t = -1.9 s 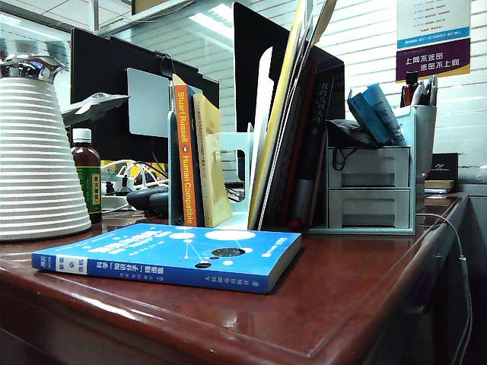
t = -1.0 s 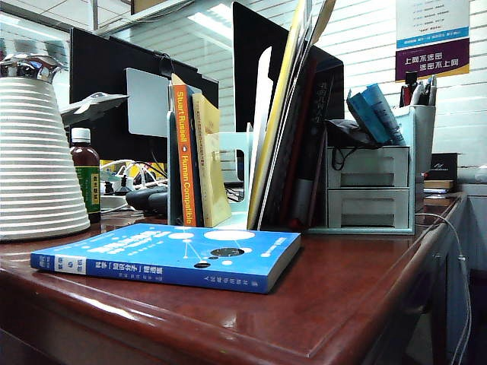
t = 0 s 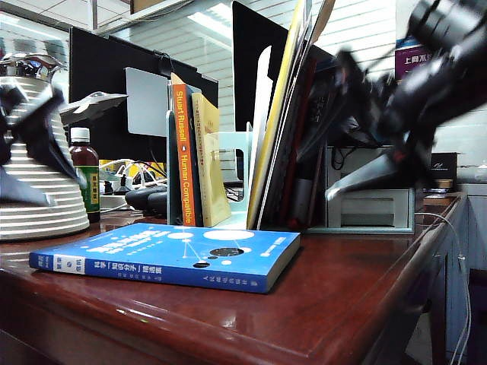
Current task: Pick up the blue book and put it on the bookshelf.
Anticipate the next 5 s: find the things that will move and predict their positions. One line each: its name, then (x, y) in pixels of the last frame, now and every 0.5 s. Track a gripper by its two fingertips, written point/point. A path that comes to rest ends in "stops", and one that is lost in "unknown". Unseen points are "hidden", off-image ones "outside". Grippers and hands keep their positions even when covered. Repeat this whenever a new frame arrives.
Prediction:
blue book: (174, 255) (174, 255) (173, 255) (168, 254) (164, 252) (164, 220) (173, 200) (183, 157) (184, 101) (147, 35) (132, 20)
robot's left gripper: (59, 204)/(83, 185) (72, 241)/(96, 222) (80, 251)/(104, 232) (87, 250)/(109, 231) (107, 238)/(120, 224) (152, 196)/(160, 179) (167, 172)/(172, 162) (174, 130)/(178, 118) (166, 62)/(169, 48) outside outside
robot's right gripper: (301, 162)/(330, 197) (294, 201)/(328, 239) (284, 222)/(317, 259) (257, 223)/(286, 259) (257, 221)/(286, 257) (254, 219)/(283, 255) (253, 207)/(282, 245) (261, 148)/(292, 204) (264, 109)/(292, 169) (276, 36)/(301, 102) outside

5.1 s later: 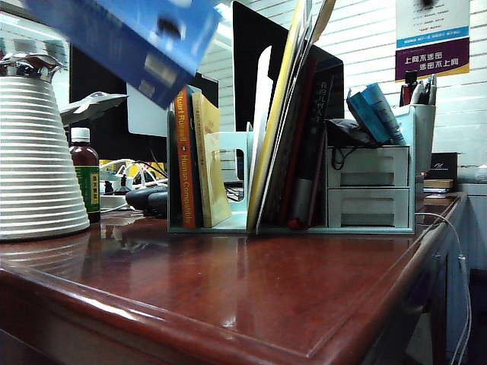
blue book: (129, 19) (154, 30) (156, 1) (166, 12) (175, 30) (194, 58) (201, 93) (209, 113) (212, 112) (222, 152) (222, 152)
robot's left gripper: outside outside outside outside outside outside (198, 37)/(207, 38) (217, 59)/(225, 61) (211, 47)/(232, 50) outside (218, 28)/(218, 28)

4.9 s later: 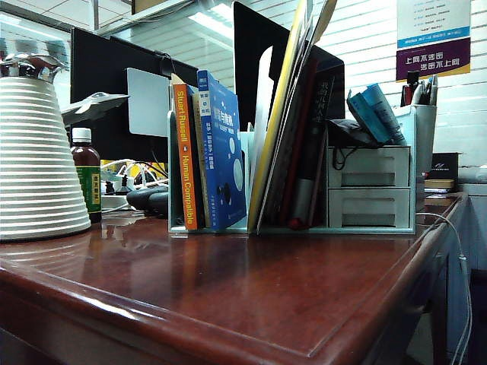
orange book: (185, 155) (185, 155) (184, 155) (180, 155) (174, 156) (179, 156) stops
robot's left gripper: (216, 13)/(216, 13) (209, 84)/(209, 84) (211, 116)/(211, 116) (211, 111)/(211, 111) (209, 124)/(209, 124) (215, 93)/(215, 93) outside outside (86, 43)/(86, 43) (70, 60)/(70, 60) outside

